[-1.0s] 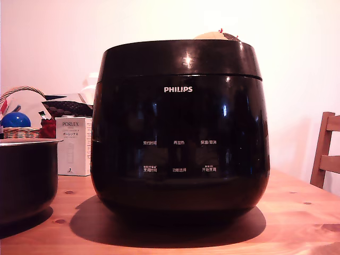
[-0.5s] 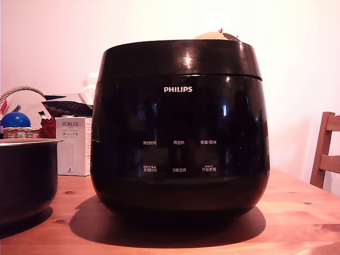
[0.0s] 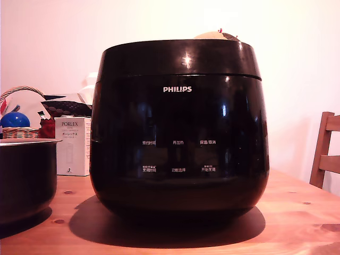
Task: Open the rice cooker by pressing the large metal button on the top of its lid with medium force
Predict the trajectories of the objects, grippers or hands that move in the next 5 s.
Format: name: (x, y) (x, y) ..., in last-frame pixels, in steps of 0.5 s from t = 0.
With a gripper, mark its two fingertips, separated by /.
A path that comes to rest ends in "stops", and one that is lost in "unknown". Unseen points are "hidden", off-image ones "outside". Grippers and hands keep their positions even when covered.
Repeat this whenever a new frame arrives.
black robot gripper: outside outside outside (182, 27)/(181, 25) (188, 35)/(186, 33) (194, 43)/(192, 41) (191, 44)/(189, 42) (188, 45)/(186, 43) (183, 45)/(181, 44) (178, 46)/(176, 44) (180, 45)/(178, 44)

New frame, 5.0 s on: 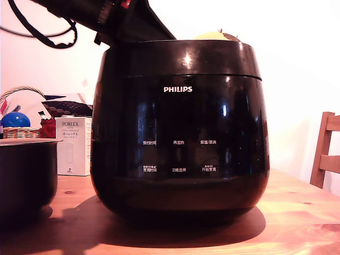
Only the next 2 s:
black rice cooker lid: (179, 59) (178, 43) (178, 37) stops

